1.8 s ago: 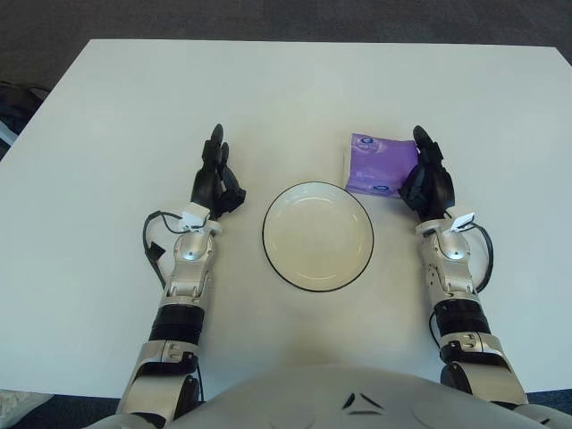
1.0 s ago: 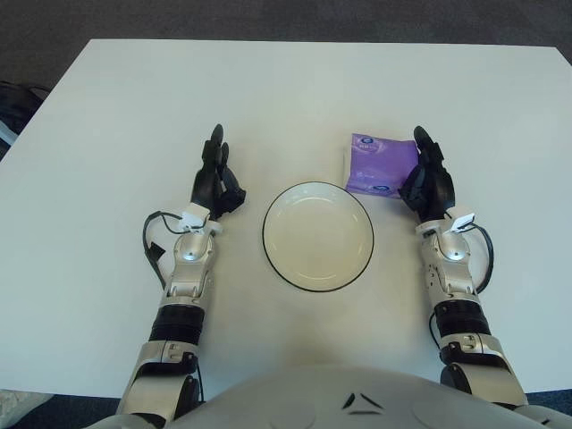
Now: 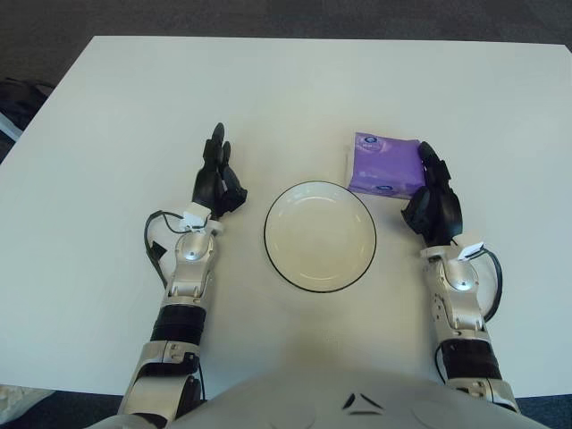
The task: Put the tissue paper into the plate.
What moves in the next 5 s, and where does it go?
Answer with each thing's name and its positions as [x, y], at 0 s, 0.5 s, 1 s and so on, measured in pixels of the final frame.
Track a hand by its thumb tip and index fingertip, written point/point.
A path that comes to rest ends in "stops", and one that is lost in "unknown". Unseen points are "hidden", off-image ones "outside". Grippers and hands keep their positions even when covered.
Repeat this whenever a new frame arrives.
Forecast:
hand on the right: [424, 188]/[424, 143] [446, 184]/[453, 132] [465, 177]/[479, 118] [458, 159]/[480, 93] [411, 157]/[438, 87] [388, 177]/[394, 96] [385, 189]/[377, 99] [382, 187]/[368, 100] [379, 180]/[367, 100] [377, 173]/[366, 100] [374, 171]/[365, 104]

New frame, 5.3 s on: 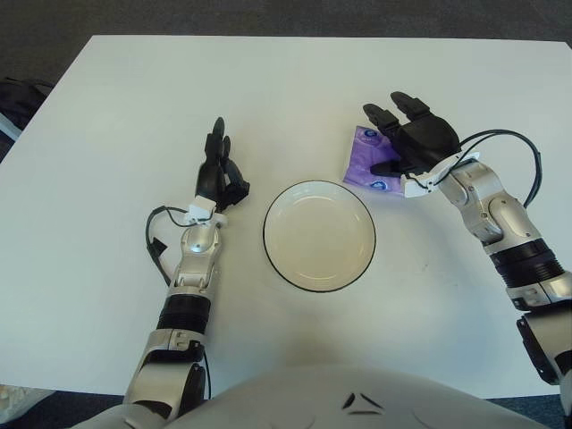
hand on the right: [372, 169]/[365, 106] [372, 172]/[363, 110] [374, 177]/[360, 115] [381, 178]/[365, 111] [384, 177]/[368, 107] [383, 179]/[367, 111] [381, 182]/[365, 115] [379, 185]/[362, 120] [374, 189]/[357, 126] stops

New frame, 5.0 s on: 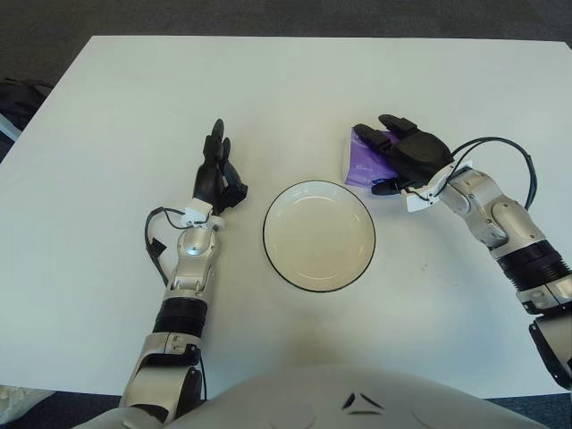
purple tissue pack: [381, 158] [381, 163] [382, 166] [381, 166] [388, 135] [379, 102] [364, 118] [348, 163] [337, 204] [327, 218] [322, 218]
hand on the right: [372, 189]/[354, 127] [365, 187]/[358, 138] [366, 188]/[360, 144] [366, 189]/[360, 146] [372, 161]/[366, 113] [366, 135]/[358, 76] [359, 151]/[341, 91] [354, 197]/[321, 141] [353, 237]/[309, 189] [346, 250]/[299, 203] [341, 250]/[294, 203]

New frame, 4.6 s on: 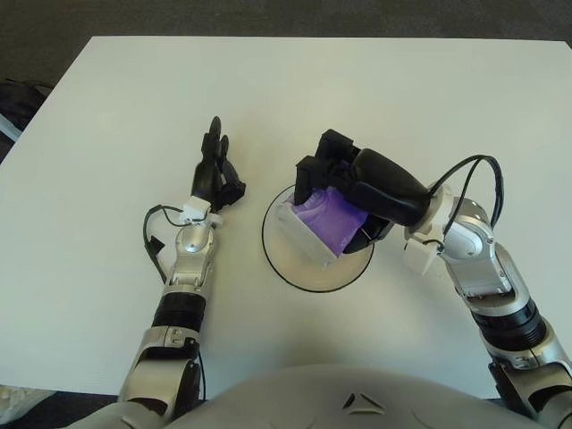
purple tissue pack: [325, 220] [321, 218] [312, 222] [314, 241] stops
hand on the right: [344, 251]/[297, 204] [340, 249]/[294, 202] [329, 248]/[278, 192] [325, 249]/[263, 173] [327, 246]/[262, 165] [342, 200]/[290, 120] [359, 155]/[337, 85] [375, 145]/[385, 94] [387, 158]/[397, 116] [389, 165]/[392, 126] [389, 168]/[390, 129]

